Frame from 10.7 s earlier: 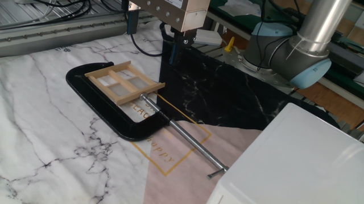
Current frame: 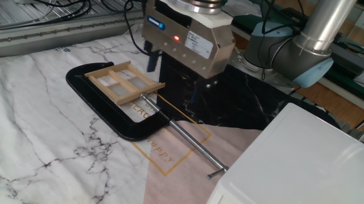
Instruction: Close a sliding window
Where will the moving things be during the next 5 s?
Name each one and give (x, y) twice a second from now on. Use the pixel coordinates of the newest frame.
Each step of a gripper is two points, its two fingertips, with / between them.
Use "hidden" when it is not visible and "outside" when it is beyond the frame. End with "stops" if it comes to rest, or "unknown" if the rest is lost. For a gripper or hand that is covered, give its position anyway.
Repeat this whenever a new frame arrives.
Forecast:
gripper: (173, 82)/(171, 80) (198, 82)/(195, 81) (184, 93)/(181, 91) (159, 85)/(143, 78) (151, 79)/(128, 70) (166, 69)/(149, 68) (176, 66)/(140, 71) (158, 81)/(131, 83) (151, 90)/(123, 93) (150, 85)/(113, 88) (151, 81)/(116, 85)

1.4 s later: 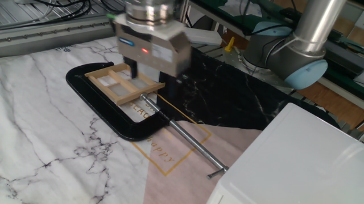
gripper: (162, 87)/(146, 80) (151, 78)/(129, 69) (162, 72)/(145, 71) (177, 64)/(141, 69) (161, 80)/(134, 83) (152, 89)/(124, 92) (150, 86)/(113, 89) (150, 81)/(114, 85) (156, 77)/(122, 83) stops

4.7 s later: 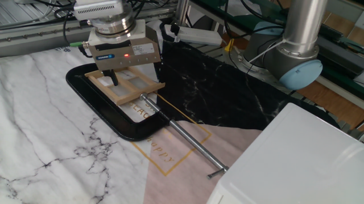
gripper: (155, 77)/(121, 82) (154, 79)/(121, 84) (153, 78)/(120, 85) (150, 77)/(117, 83) (147, 76)/(114, 79) (147, 77)/(114, 79) (145, 83)/(111, 86) (144, 79)/(111, 82) (143, 77)/(110, 78) (145, 79)/(112, 79) (151, 84)/(118, 86)

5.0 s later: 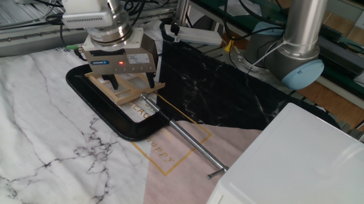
gripper: (151, 84)/(118, 86) (151, 83)/(117, 85) (147, 80)/(114, 81) (147, 79)/(114, 79) (145, 79)/(114, 78) (141, 81)/(117, 78) (141, 79)/(110, 73) (136, 80)/(103, 71) (150, 91)/(117, 85) (159, 95)/(126, 90) (157, 94)/(125, 90)

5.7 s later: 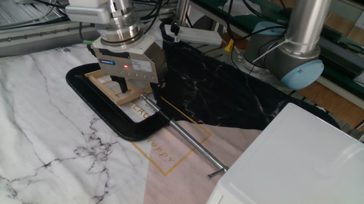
gripper: (157, 96)/(126, 90) (156, 100)/(127, 92) (152, 100)/(125, 91) (150, 99)/(123, 87) (147, 97)/(121, 84) (147, 102)/(117, 87) (141, 106)/(116, 92) (139, 102)/(116, 87) (137, 100)/(114, 84) (139, 102)/(116, 87) (141, 101)/(119, 86)

